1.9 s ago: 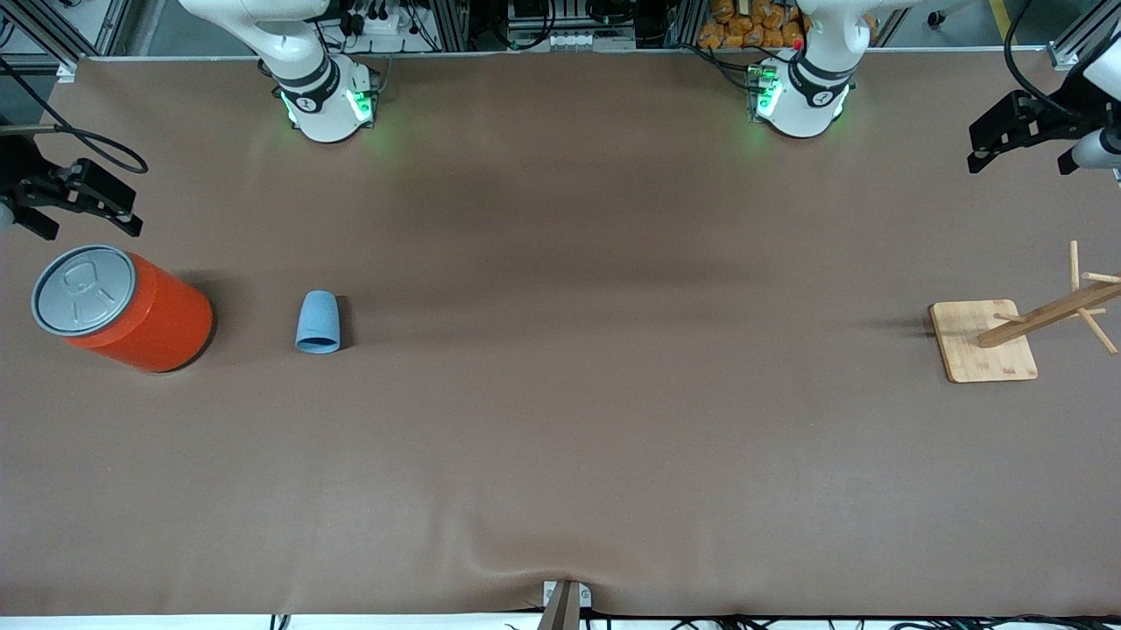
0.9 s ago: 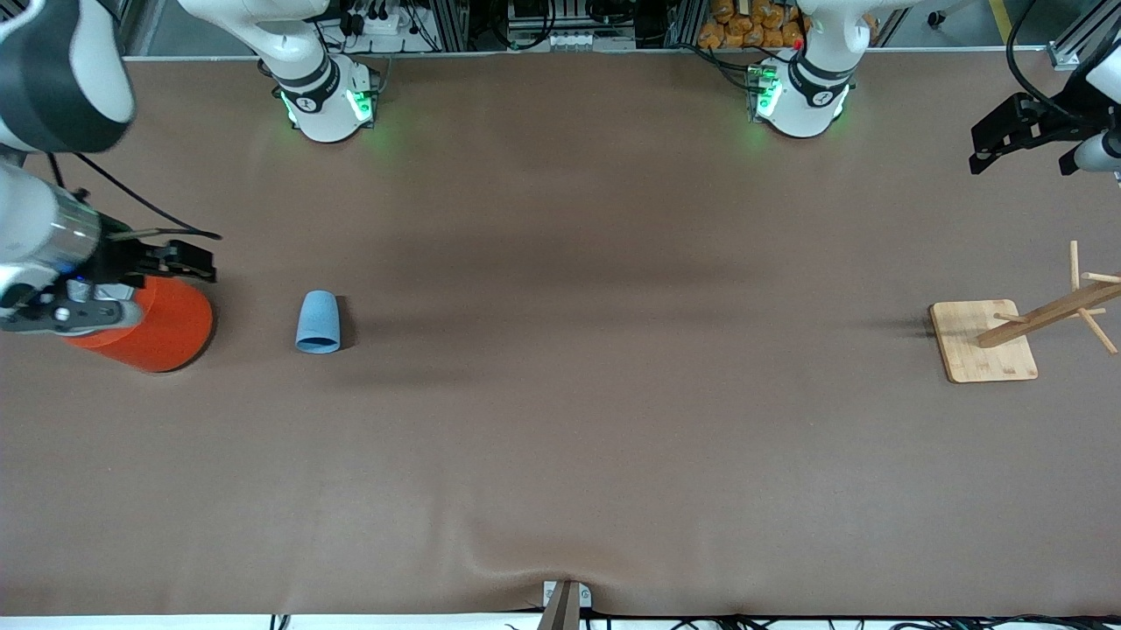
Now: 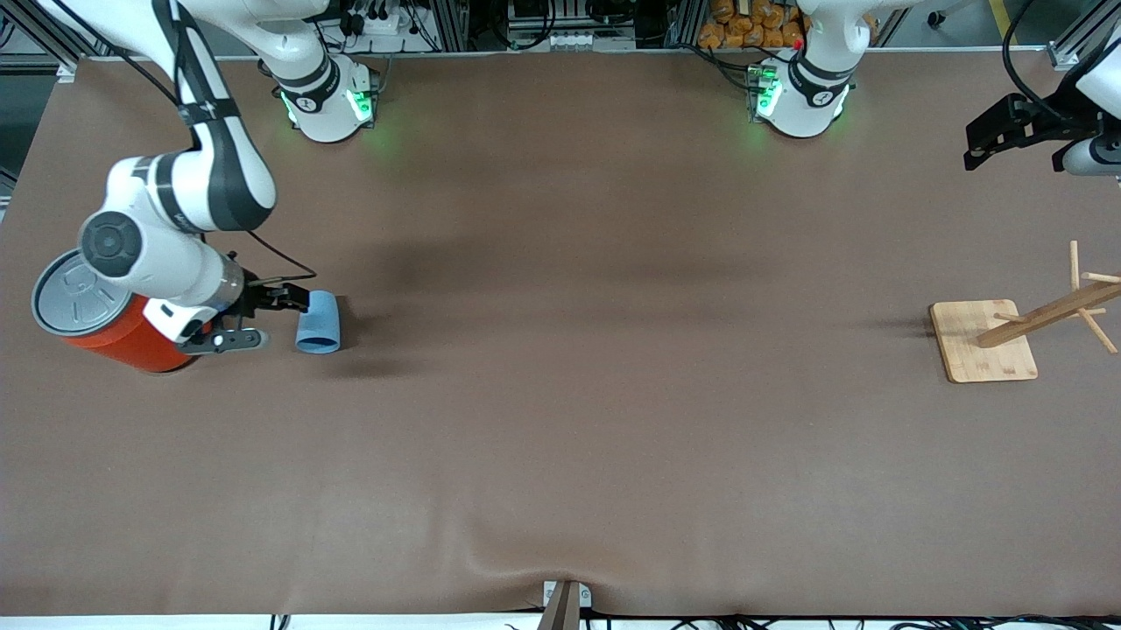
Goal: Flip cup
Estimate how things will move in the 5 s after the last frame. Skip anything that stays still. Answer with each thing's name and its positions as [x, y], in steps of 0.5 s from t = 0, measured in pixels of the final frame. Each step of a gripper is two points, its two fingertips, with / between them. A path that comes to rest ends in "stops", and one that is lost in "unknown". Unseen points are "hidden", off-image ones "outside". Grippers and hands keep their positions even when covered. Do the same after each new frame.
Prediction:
light blue cup: [319, 322] [319, 322] [322, 324] [324, 326] [433, 320] [556, 312] [594, 307] stops
robot's left gripper: [970, 164]/[1050, 165] [969, 164]/[1050, 165] [968, 165]/[1048, 166] [969, 165]/[1049, 166] [977, 166]/[1057, 165] [977, 175]/[1052, 174] [956, 195]/[1006, 202] [909, 241]/[935, 253] [832, 261]/[845, 273] [800, 272]/[809, 281] [745, 286]/[749, 295]
robot's right gripper: [252, 312]/[301, 308] [284, 316]/[330, 310] [301, 331]/[341, 326] [298, 336]/[337, 329] [398, 336]/[438, 312] [565, 339]/[579, 301] [605, 325]/[605, 290] stops

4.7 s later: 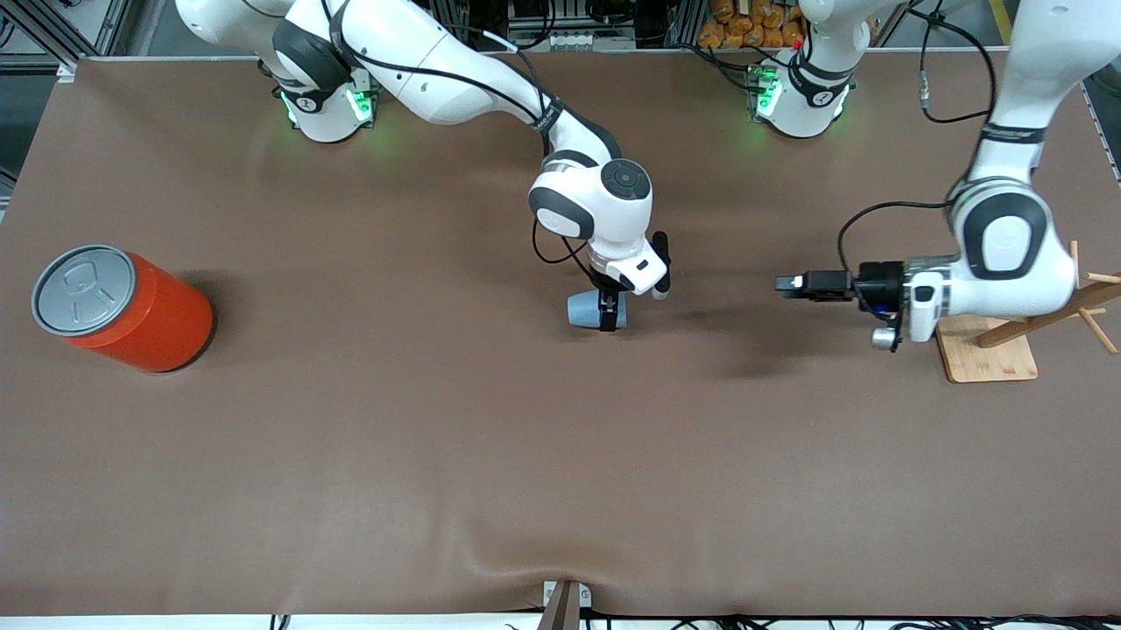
light blue cup: [597, 308] [597, 308] [597, 304] [597, 302] [597, 299] [597, 299] [597, 298] [597, 298] [604, 308] [624, 336] [698, 372]
robot's left gripper: [778, 282]/[786, 290] [737, 289]/[738, 298] [710, 294]/[710, 302] [653, 307]/[659, 311] [635, 300]/[643, 302] [632, 292]/[639, 293] [617, 291]/[624, 293] [604, 298]/[609, 299] [603, 304]/[603, 304] [622, 331]/[623, 331] [700, 372]/[701, 373]
robot's right gripper: [604, 330]/[604, 291] [601, 320]/[601, 280] [580, 322]/[589, 278] [385, 382]/[434, 333] [198, 368]/[273, 326] [113, 294]/[191, 287] [99, 238]/[174, 238] [75, 239]/[154, 241] [68, 236]/[146, 237] [72, 225]/[149, 225] [62, 224]/[140, 225]

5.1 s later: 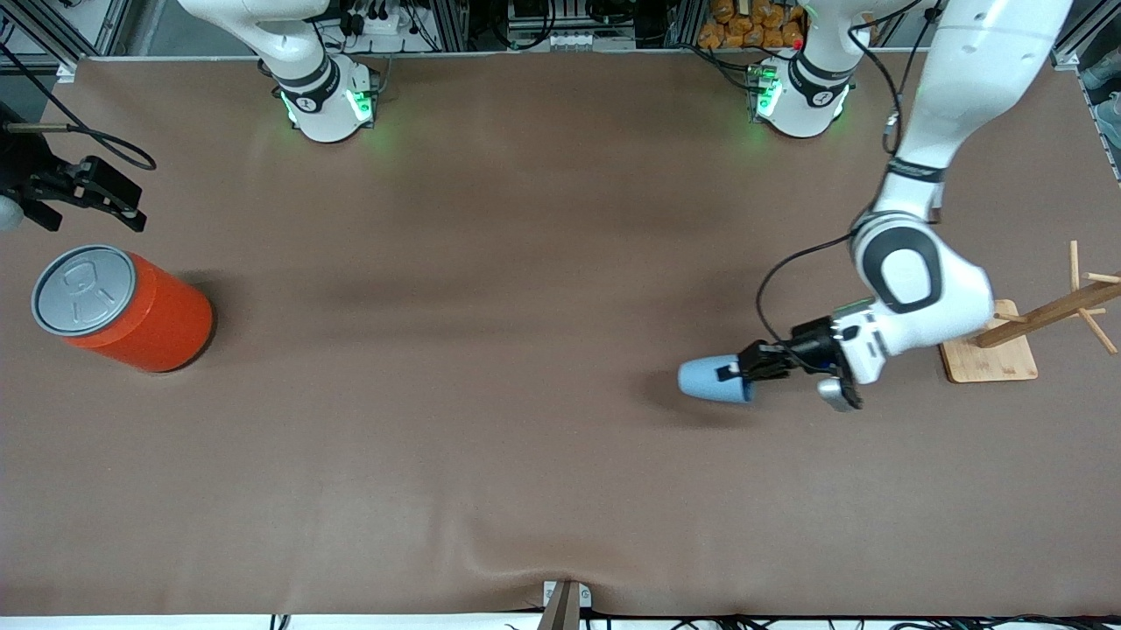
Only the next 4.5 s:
light blue cup: [716, 380] [814, 383] [878, 392] [858, 372] [849, 365] stops
robot's left gripper: [720, 376]/[721, 377] [824, 380]/[827, 381] [863, 391]/[867, 391] [836, 370]/[839, 370] [828, 360]/[847, 362] [847, 327]/[901, 334] [899, 287]/[963, 291] [937, 248]/[1009, 252] [954, 218]/[1029, 222] [968, 192]/[1047, 196]

